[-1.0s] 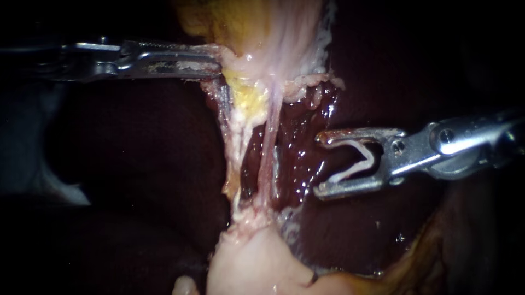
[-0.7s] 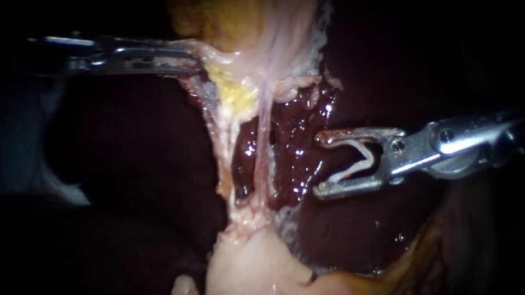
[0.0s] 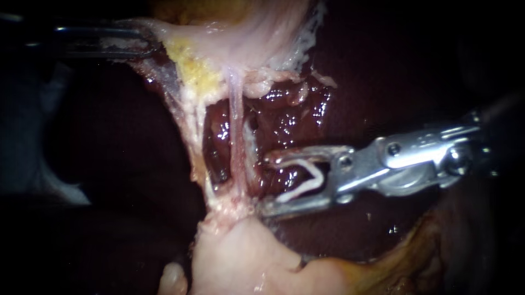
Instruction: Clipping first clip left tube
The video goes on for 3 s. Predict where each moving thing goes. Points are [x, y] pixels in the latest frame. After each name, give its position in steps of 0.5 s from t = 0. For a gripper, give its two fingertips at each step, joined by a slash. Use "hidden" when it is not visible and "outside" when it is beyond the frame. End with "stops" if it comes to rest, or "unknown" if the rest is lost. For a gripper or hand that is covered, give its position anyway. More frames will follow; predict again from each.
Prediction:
white surgical clip: [303, 179] [245, 187] [232, 185] [199, 203] [184, 212] [176, 214] [171, 215]
whitish cystic duct: [196, 150] [196, 150] [197, 152] [193, 153] [189, 158] [184, 161] [180, 163]
right gripper: [266, 157]/[258, 211] [217, 168]/[209, 217] [206, 167]/[199, 214] [175, 186]/[168, 233] [160, 197]/[151, 241] [153, 204]/[145, 233] [147, 210]/[140, 227]

